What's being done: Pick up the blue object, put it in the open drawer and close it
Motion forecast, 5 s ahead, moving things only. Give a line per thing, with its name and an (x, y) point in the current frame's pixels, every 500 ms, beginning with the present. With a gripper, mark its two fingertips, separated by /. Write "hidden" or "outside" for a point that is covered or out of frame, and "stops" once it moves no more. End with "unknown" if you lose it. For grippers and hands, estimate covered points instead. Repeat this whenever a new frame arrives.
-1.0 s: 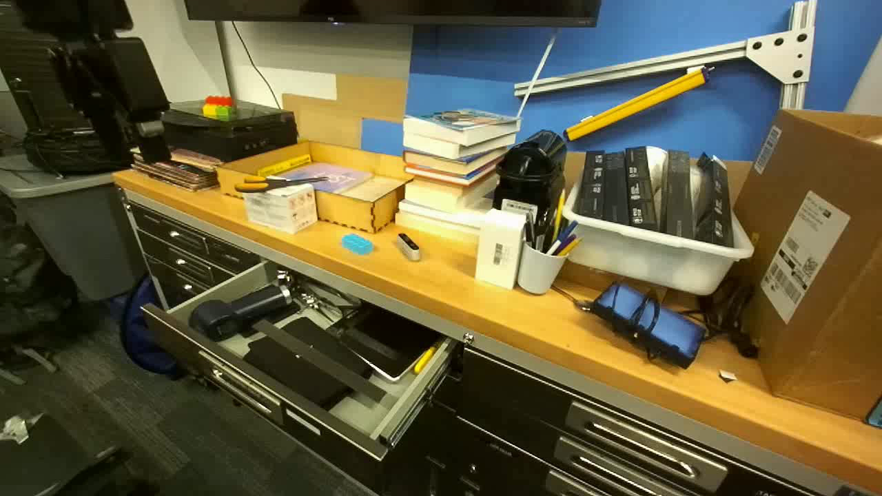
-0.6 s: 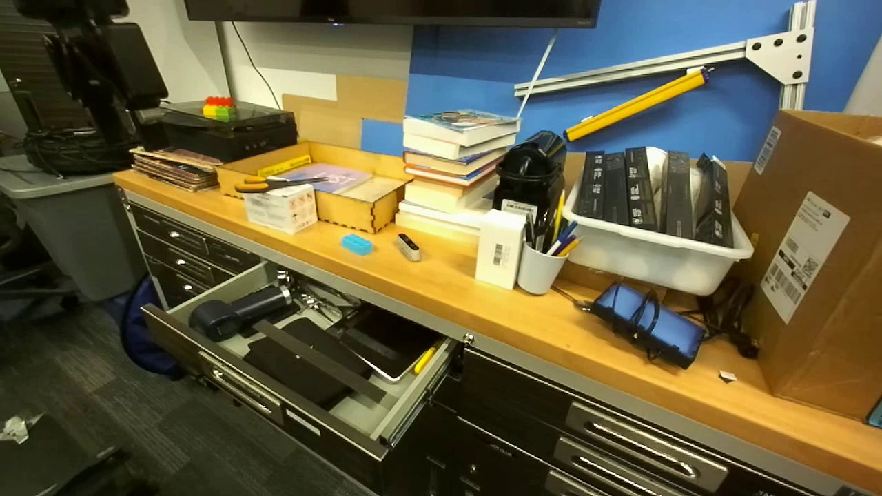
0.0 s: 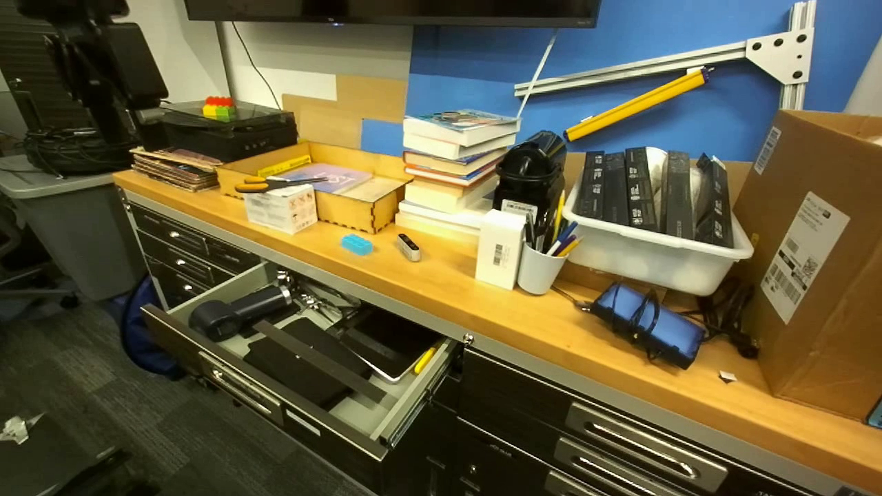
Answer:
blue toy brick: (357, 244) (357, 244) (357, 244) (357, 244) (357, 244) (357, 244) (363, 245) (344, 251) (312, 275) (301, 322) (300, 360)
gripper: (158, 150)/(121, 144) (217, 149)/(180, 146) (300, 172)/(269, 171) (344, 206)/(317, 201) (357, 237)/(334, 228) (360, 250)/(338, 238) (371, 255)/(354, 246) (361, 258)/(343, 249) (319, 285)/(301, 276) (302, 336)/(292, 323) (297, 345)/(287, 327)

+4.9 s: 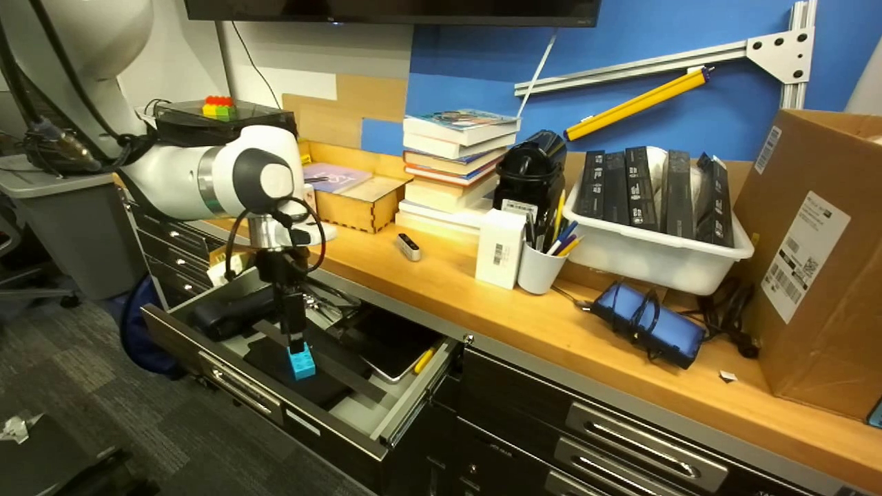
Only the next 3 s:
blue toy brick: (300, 360) (300, 360) (300, 360) (305, 356) (326, 338) hidden hidden
black metal drawer: (305, 355) (305, 355) (305, 355) (308, 353) (327, 343) (343, 333) (356, 324)
gripper: (297, 352)/(288, 335) (267, 363)/(256, 343) (230, 420)/(220, 393) (243, 424)/(233, 398) (277, 391)/(271, 369) (310, 360)/(306, 343) (342, 324)/(335, 310)

